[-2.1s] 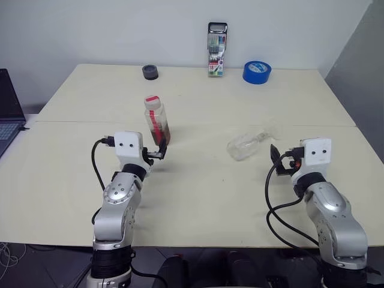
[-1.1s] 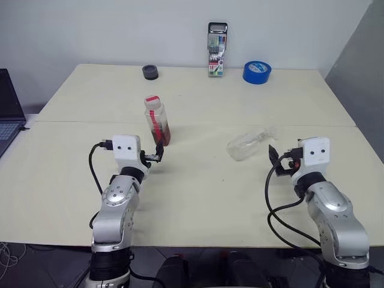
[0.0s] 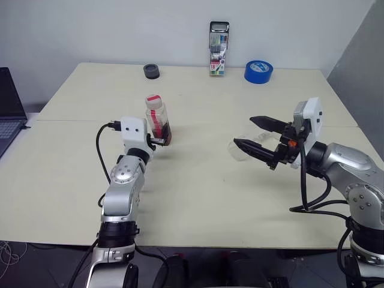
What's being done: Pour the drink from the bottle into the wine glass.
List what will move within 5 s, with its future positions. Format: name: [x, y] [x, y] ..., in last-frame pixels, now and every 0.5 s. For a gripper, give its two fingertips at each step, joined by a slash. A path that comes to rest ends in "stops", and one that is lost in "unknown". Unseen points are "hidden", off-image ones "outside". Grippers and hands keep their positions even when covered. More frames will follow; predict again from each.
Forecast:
clear drink bottle with red stripe: [158, 122] [158, 122] [158, 122] [158, 122] [161, 123] [174, 125] [205, 130] [212, 130] [213, 133] [211, 142] [215, 140]
white bottle cap with red stripe: [153, 101] [153, 101] [153, 101] [153, 101] [156, 101] [171, 102] [205, 106] [213, 107] [215, 108] [213, 115] [217, 111]
left gripper: [138, 121]/[167, 122] [141, 114]/[170, 116] [143, 110]/[172, 112] [147, 108]/[169, 109] [150, 108]/[169, 110] [167, 109]/[184, 114] [206, 113]/[218, 124] [215, 116]/[226, 128] [217, 118]/[227, 130] [221, 124]/[227, 140] [224, 124]/[231, 140]
right gripper: [233, 140]/[250, 118] [233, 139]/[250, 118] [234, 138]/[250, 117] [234, 137]/[252, 116] [234, 135]/[252, 115] [226, 127]/[246, 108] [207, 109]/[230, 94] [200, 114]/[222, 100] [200, 111]/[215, 99] [201, 122]/[210, 106] [205, 120]/[215, 102]

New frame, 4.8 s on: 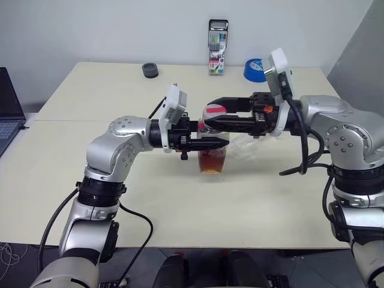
clear drink bottle with red stripe: [213, 142] [217, 137] [217, 135] [217, 134] [221, 140] [215, 136] [218, 133] [217, 134] [217, 141] [216, 139] [216, 138]
left gripper: [224, 125]/[230, 142] [224, 122]/[232, 137] [223, 121]/[231, 134] [223, 120]/[232, 133] [230, 125]/[237, 140] [224, 119]/[231, 133] [223, 118]/[231, 132] [224, 120]/[232, 134] [228, 127]/[233, 143] [226, 124]/[232, 138] [227, 123]/[233, 138]
right gripper: [204, 122]/[208, 104] [208, 118]/[227, 99] [205, 111]/[228, 95] [206, 109]/[221, 97] [210, 121]/[216, 102] [215, 114]/[234, 91] [206, 110]/[230, 94] [207, 113]/[219, 100] [215, 123]/[224, 97] [215, 121]/[230, 95] [207, 111]/[227, 88]

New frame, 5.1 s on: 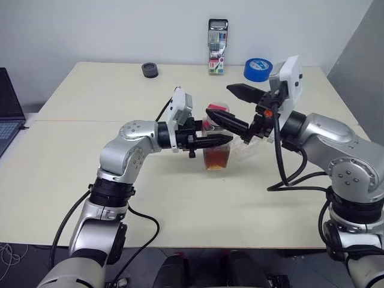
clear drink bottle with red stripe: [217, 138] [216, 138] [218, 137] [218, 137] [218, 138] [218, 138] [220, 138] [216, 132] [191, 109] [175, 115] [159, 121]
white bottle cap with red stripe: [218, 110] [217, 110] [219, 110] [234, 108] [262, 104] [288, 151] [285, 165] [287, 165] hidden hidden [291, 166]
left gripper: [227, 123]/[233, 138] [227, 123]/[232, 138] [228, 122]/[234, 137] [229, 122]/[234, 137] [229, 123]/[234, 138] [228, 124]/[234, 139] [231, 123]/[237, 138] [223, 117]/[231, 131] [188, 95]/[205, 102] [169, 101]/[186, 106] [149, 108]/[166, 109]
right gripper: [206, 109]/[226, 87] [209, 115]/[228, 91] [205, 113]/[220, 94] [220, 107]/[230, 96] [249, 103]/[260, 95] [279, 147]/[293, 144] [272, 156]/[291, 152] [267, 151]/[293, 142] [244, 138]/[265, 112] [235, 137]/[255, 110] [227, 135]/[244, 108]

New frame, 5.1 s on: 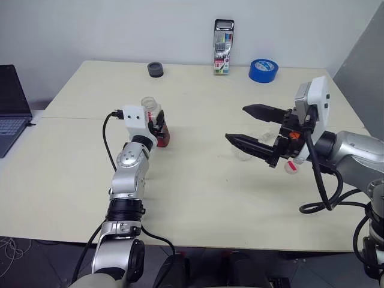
clear wine glass: [253, 142] [253, 142] [253, 142] [253, 142] [253, 142] [251, 142] [238, 130] [224, 124] [211, 119] stops
left gripper: [145, 109]/[163, 110] [157, 119]/[178, 126] [174, 132]/[192, 146] [191, 145]/[206, 166] [198, 147]/[213, 168] [197, 148]/[213, 169] [187, 164]/[203, 185] [171, 169]/[191, 186] [155, 175]/[178, 188] [150, 174]/[173, 186] [139, 157]/[162, 165]
right gripper: [225, 135]/[242, 108] [241, 140]/[256, 114] [260, 147]/[272, 122] [280, 154]/[288, 130] [266, 145]/[267, 122] [258, 141]/[257, 125] [247, 128]/[246, 117] [225, 130]/[230, 123] [204, 131]/[214, 129] [202, 138]/[224, 128] [223, 151]/[241, 135]

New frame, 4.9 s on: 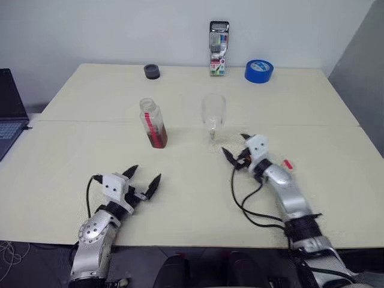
clear drink bottle with red stripe: [151, 124] [151, 124] [151, 124] [151, 124] [151, 124] [154, 117] [159, 105] [164, 94] [179, 86] [186, 84] [188, 82]
left gripper: [138, 165]/[161, 173] [142, 127]/[169, 132] [137, 116]/[167, 120] [132, 119]/[162, 121] [135, 119]/[164, 121] [142, 114]/[166, 118] [148, 103]/[169, 110] [155, 93]/[172, 101] [167, 81]/[179, 96] [174, 74]/[180, 93] [178, 69]/[177, 89]
right gripper: [221, 147]/[241, 134] [229, 167]/[242, 140] [224, 161]/[237, 133] [225, 159]/[238, 132] [225, 156]/[239, 130] [227, 150]/[244, 125] [233, 142]/[251, 119] [238, 133]/[259, 113] [233, 128]/[256, 109] [230, 117]/[255, 97] [230, 116]/[255, 95]

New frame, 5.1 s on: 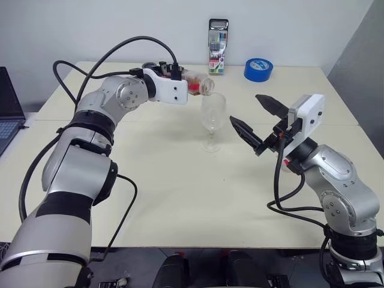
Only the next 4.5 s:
clear drink bottle with red stripe: [188, 81] [187, 78] [186, 73] [184, 67] [175, 73] [163, 85] [150, 97] [142, 119] [143, 128] [144, 128]
left gripper: [178, 68]/[176, 88] [179, 64]/[175, 84] [179, 59]/[174, 79] [178, 53]/[171, 73] [169, 62]/[168, 79] [155, 83]/[165, 91] [142, 103]/[161, 104] [136, 124]/[155, 123] [135, 134]/[157, 134] [133, 136]/[161, 138]
right gripper: [230, 116]/[256, 95] [230, 116]/[256, 96] [230, 116]/[256, 97] [230, 117]/[256, 97] [229, 127]/[253, 105] [226, 144]/[247, 120] [224, 161]/[242, 135] [221, 166]/[239, 139] [220, 163]/[239, 137] [221, 162]/[241, 137]

